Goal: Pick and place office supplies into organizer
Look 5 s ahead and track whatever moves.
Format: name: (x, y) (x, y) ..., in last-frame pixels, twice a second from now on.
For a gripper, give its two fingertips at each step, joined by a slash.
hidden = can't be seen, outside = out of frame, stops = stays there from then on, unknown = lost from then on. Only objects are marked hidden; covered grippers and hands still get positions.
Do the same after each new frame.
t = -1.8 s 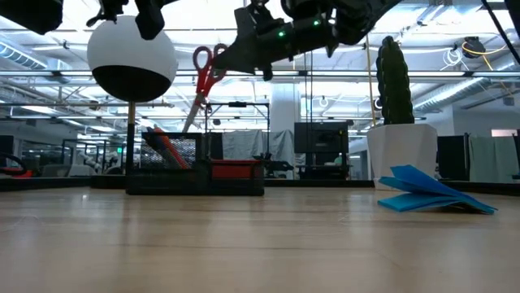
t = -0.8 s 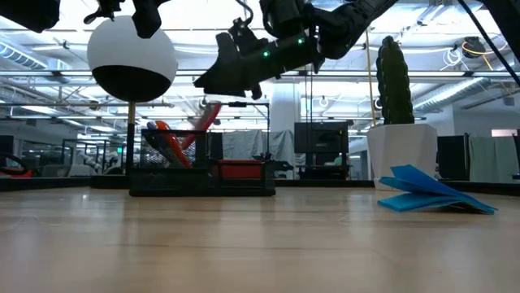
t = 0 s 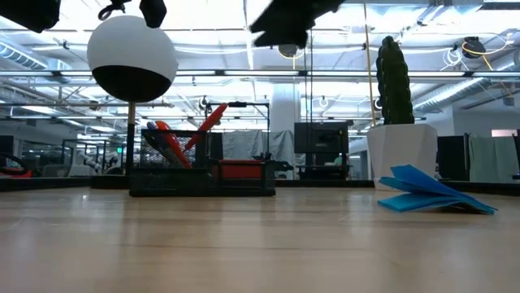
blue sticky note pad: (432, 194) (432, 194) (432, 194) (432, 194) (434, 196) (439, 204) (419, 196) (363, 169) (307, 143) (256, 129) (241, 148)
robot's right gripper: (249, 30)/(254, 42) (342, 24)/(326, 44) (377, 74)/(357, 85) (414, 132)/(398, 132) (410, 164)/(403, 156) (435, 211)/(430, 204) (408, 185)/(408, 185) (347, 90)/(347, 90) (295, 75)/(295, 75) (266, 103)/(266, 103) (252, 126)/(252, 126)

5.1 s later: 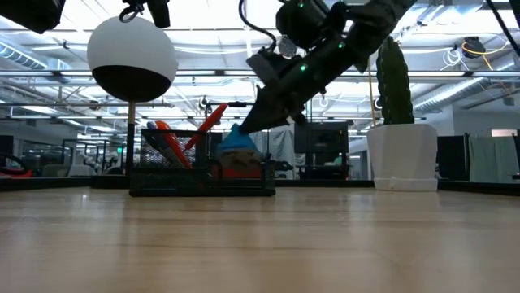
blue sticky note pad: (239, 151) (233, 172) (230, 182) stops
robot's right gripper: (248, 128)/(248, 128) (242, 134)/(246, 136) (243, 117)/(255, 125) (262, 25)/(270, 44) outside/(286, 2) outside outside outside outside outside outside

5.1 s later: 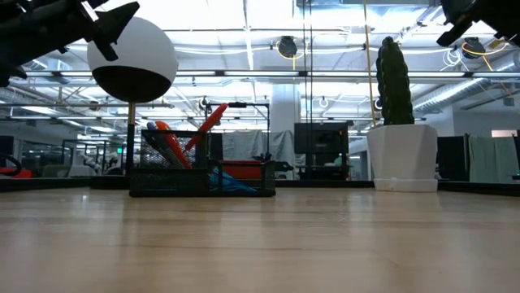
robot's left gripper: (139, 1)/outside (131, 3)/outside (129, 31)/(115, 10) (128, 65)/(112, 47) (128, 74)/(113, 59) stops
robot's right gripper: outside outside outside/(408, 12) (420, 39)/(403, 60) (406, 74)/(397, 90) stops

